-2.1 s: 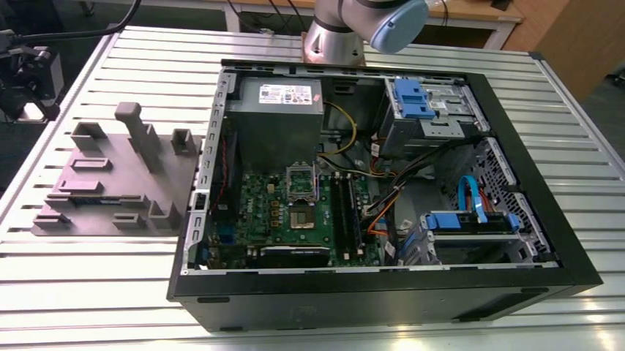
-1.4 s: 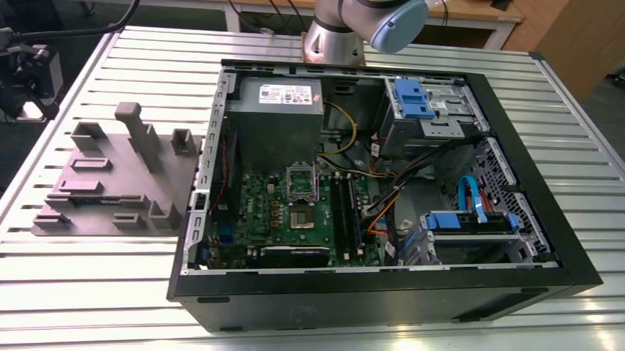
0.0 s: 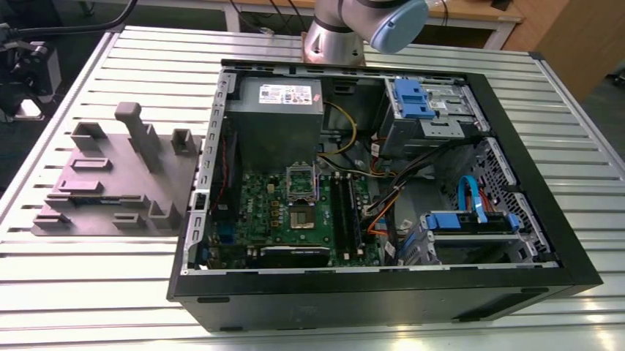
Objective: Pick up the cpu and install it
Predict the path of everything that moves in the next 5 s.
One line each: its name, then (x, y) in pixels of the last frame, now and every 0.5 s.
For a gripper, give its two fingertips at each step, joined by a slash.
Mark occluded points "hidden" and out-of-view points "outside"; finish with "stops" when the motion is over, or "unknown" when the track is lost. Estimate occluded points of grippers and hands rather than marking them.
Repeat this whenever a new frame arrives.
silver square CPU: (28, 109) (28, 108) (27, 107) (25, 106) (23, 104) (21, 101) (19, 99) (17, 96) (15, 93) (13, 91) (10, 88)
gripper: (52, 121)/(21, 120) (51, 120)/(20, 119) (50, 119)/(19, 118) (49, 117)/(17, 117) (47, 115)/(16, 115) (45, 113)/(13, 112) (43, 110)/(11, 109) (41, 108)/(8, 107) (40, 106)/(6, 105) (38, 103)/(4, 103) (35, 101)/(2, 100)

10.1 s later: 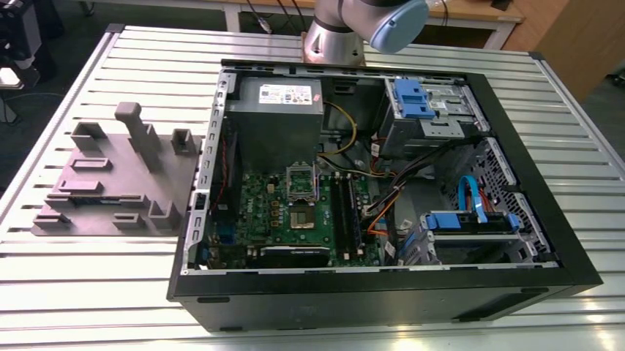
silver square CPU: (8, 78) (9, 78) (10, 78) (12, 78) (13, 78) (15, 78) (16, 78) stops
gripper: (32, 91)/outside (33, 91)/outside (34, 91)/outside (36, 91)/(1, 90) (40, 91)/(5, 90) (41, 91)/(6, 90) stops

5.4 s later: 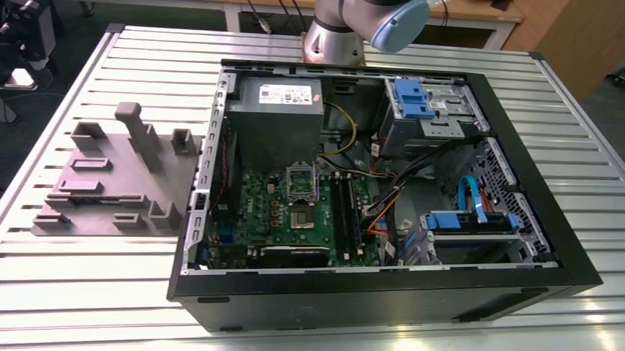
silver square CPU: (21, 79) (22, 79) (23, 80) (24, 81) (26, 81) (28, 82) (31, 82) (34, 82) (36, 82) stops
gripper: (45, 91)/(11, 90) (46, 92)/(12, 90) (48, 92)/(14, 91) (49, 94)/(15, 93) (50, 94)/(16, 93) (53, 94)/(19, 93) (56, 94)/(22, 93) (59, 94)/(25, 93) (62, 94)/(28, 93) stops

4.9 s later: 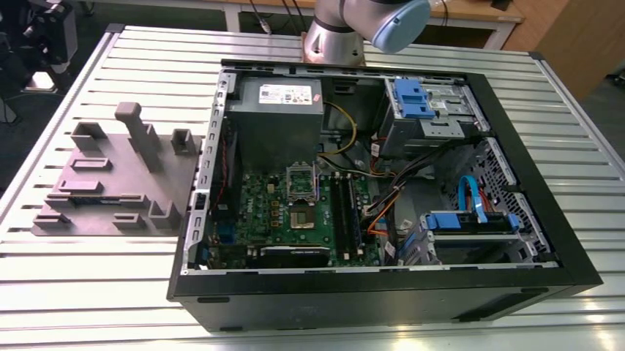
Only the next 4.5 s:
silver square CPU: (40, 82) (42, 82) (45, 82) (47, 82) (49, 82) (51, 82) (52, 82) stops
gripper: (65, 94)/(31, 93) (67, 94)/(33, 93) (69, 94)/(35, 93) (71, 94)/(37, 93) (73, 94)/(39, 93) (74, 95)/(40, 93) (76, 95)/(42, 93) stops

